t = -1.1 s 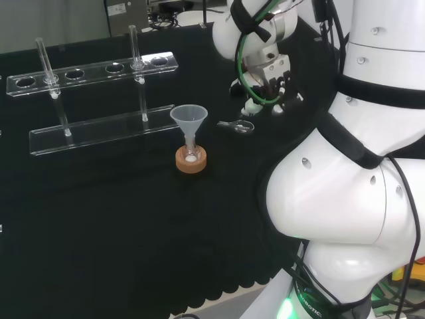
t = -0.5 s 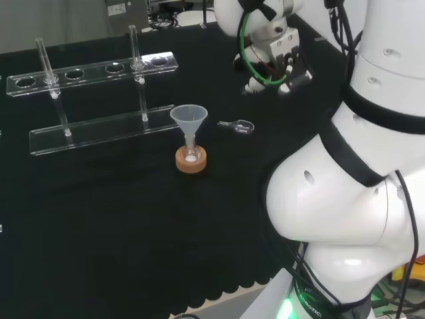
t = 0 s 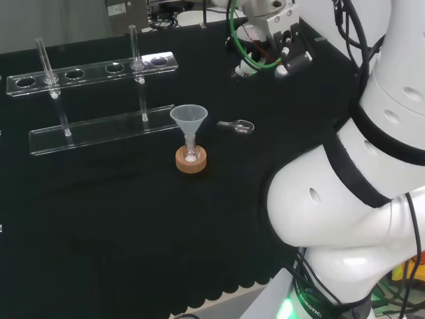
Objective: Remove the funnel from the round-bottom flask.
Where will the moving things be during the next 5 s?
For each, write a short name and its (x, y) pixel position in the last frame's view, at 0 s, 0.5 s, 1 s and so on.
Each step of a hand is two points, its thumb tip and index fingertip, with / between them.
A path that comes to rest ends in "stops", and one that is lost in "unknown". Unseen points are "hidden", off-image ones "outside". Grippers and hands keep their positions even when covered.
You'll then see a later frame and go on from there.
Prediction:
five-fingered robot hand: (234, 77)/(229, 49) (214, 82)/(211, 53) (200, 88)/(197, 58) (192, 98)/(188, 68) (187, 109)/(182, 78) (186, 116)/(179, 85) (184, 122)/(177, 92) (183, 128)/(176, 98) (184, 133)/(173, 105) (186, 136)/(173, 109) (189, 134)/(177, 109)

